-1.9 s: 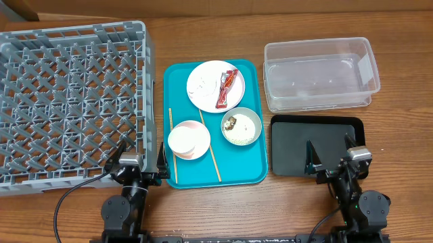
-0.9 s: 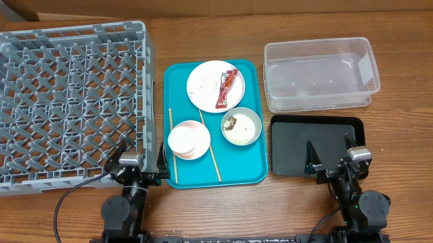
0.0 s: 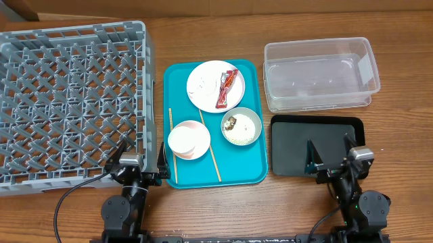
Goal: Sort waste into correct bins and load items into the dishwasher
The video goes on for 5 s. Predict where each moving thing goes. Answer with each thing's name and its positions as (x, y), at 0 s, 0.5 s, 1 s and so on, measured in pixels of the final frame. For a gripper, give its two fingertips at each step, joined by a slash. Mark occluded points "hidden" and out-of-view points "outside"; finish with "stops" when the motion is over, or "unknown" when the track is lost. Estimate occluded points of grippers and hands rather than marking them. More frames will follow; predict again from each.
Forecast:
red snack wrapper: (226, 88) (226, 88) (226, 88) (226, 88) (226, 88) (222, 91) (264, 51) (287, 54) (288, 76) stops
crumpled white napkin: (205, 84) (205, 84) (205, 84) (205, 84) (205, 84) (205, 84) (205, 84) (205, 84) (205, 84) (205, 88) (250, 47)
robot's left gripper: (127, 142)/(162, 143) (124, 153)/(161, 154) (120, 148)/(158, 144) (119, 156)/(157, 150) (110, 154)/(148, 145) (110, 153)/(148, 144) (110, 153)/(148, 144) (108, 153)/(146, 143) stops
robot's right gripper: (309, 141)/(344, 136) (310, 129)/(343, 127) (270, 94)/(300, 92) (229, 69)/(257, 62) (215, 84)/(240, 79) (216, 96)/(221, 96) (238, 73)/(238, 73) (266, 45)/(287, 49) (195, 71)/(221, 68) (205, 90)/(212, 90) (266, 52)/(266, 52)

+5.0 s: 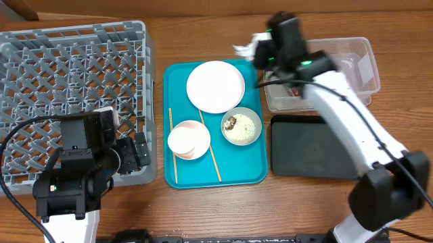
crumpled white napkin: (250, 47) (331, 75) stops
grey bowl: (242, 126) (242, 126) (242, 126) (242, 126) (242, 127) (246, 130) (288, 121) (304, 130) (318, 128) (320, 129) (312, 135)
white rice: (241, 130) (241, 130) (241, 130) hidden hidden (247, 134) (293, 126) (312, 148) (320, 151) stops
brown food scrap: (231, 124) (231, 124) (231, 124) hidden hidden hidden hidden hidden (340, 147) (340, 147) hidden
robot's right gripper: (266, 52)/(266, 52) (304, 66)/(330, 72) (239, 125)/(257, 118) (221, 147)/(229, 142) (226, 147)/(230, 144) (230, 136)/(230, 136) (274, 113)/(274, 113) (308, 121)/(308, 121) (333, 117)/(333, 117) (332, 118)/(332, 118) (322, 119)/(322, 119)

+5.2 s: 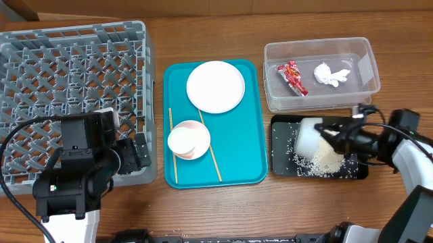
grey bowl: (308, 137) (271, 133) (242, 130) stops
white cup: (183, 140) (183, 140) (183, 140) (184, 141) (190, 140) (201, 118) (210, 101) (210, 103) (211, 105) (208, 104) (198, 103)
robot's left gripper: (106, 154)/(145, 144) (106, 154)/(145, 144) (106, 154)/(145, 144) (106, 154)/(145, 144) (106, 154)/(145, 144) (136, 128)/(170, 127) (208, 103)/(222, 124) (213, 103)/(222, 123) (213, 104)/(222, 123) (213, 104)/(221, 120) (190, 107)/(205, 115)
robot's right gripper: (312, 129)/(312, 129) (255, 114)/(255, 114) (226, 141)/(233, 137) (193, 140)/(206, 133) (205, 142)/(205, 142) (248, 94)/(248, 94) (223, 105)/(223, 105) (224, 108)/(224, 108) (226, 111)/(226, 111) (226, 113)/(228, 113) (255, 113)/(269, 116)

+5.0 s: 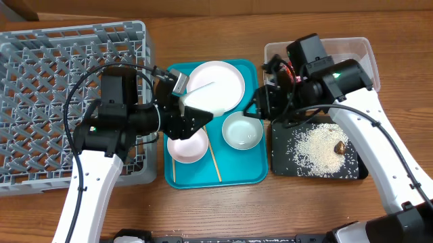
white cup: (204, 101) (125, 118) (83, 131) (90, 142) (87, 141) stops
pink bowl: (187, 143) (187, 143) (187, 143) (187, 143) (187, 143) (185, 142) (158, 106) (114, 72) (120, 76) (108, 84) (101, 89)
robot's left gripper: (193, 107)/(208, 115) (98, 142)/(120, 134) (79, 148)/(99, 137) (101, 127)/(134, 114) (193, 133)/(220, 142) (204, 149)/(205, 149) (175, 94)/(176, 94) (116, 70)/(117, 70) (122, 72)/(122, 72) (111, 82)/(113, 80) (95, 89)/(113, 80)
robot's right gripper: (249, 114)/(263, 116) (318, 111)/(336, 116) (322, 113)/(339, 118) (321, 113)/(340, 118) (313, 112)/(348, 121) (313, 112)/(348, 121) (313, 112)/(348, 121) (313, 112)/(348, 121) (313, 112)/(348, 121) (313, 112)/(348, 121) (318, 118)/(355, 128)

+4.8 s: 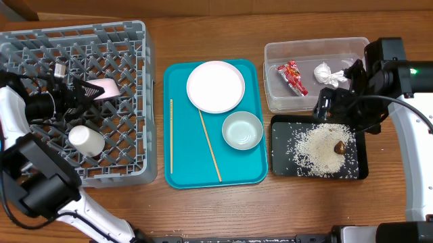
grey bowl: (242, 130) (242, 130) (242, 130) (243, 132) (228, 120) (190, 90) (153, 59) (140, 46) (126, 33) stops
robot's left gripper: (92, 103)/(105, 90) (175, 85)/(202, 96) (245, 133)/(263, 154) (245, 150)/(249, 154) (242, 145)/(250, 153) (247, 141)/(247, 141) (168, 64)/(168, 64) (123, 35)/(123, 35) (112, 51)/(116, 50) (99, 65)/(103, 60) (129, 26)/(157, 34)
robot's right gripper: (314, 115)/(348, 124) (343, 115)/(380, 133) stops

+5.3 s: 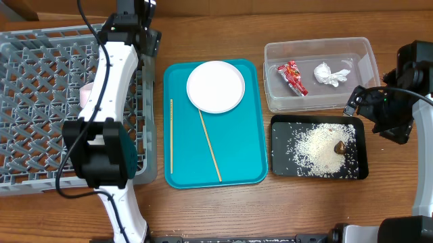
grey bowl: hidden hidden (110, 35) hidden (110, 35) (106, 44) (103, 57) (101, 74) stops
robot's left gripper: (122, 32)/(148, 40) (123, 41)/(140, 46) (131, 45)/(131, 45) (135, 45)/(135, 45) (122, 39)/(122, 39) (112, 49)/(112, 49) (98, 57)/(98, 57) (76, 78)/(75, 64) (112, 90)/(144, 82) (136, 123)/(173, 113) (167, 142)/(191, 135)

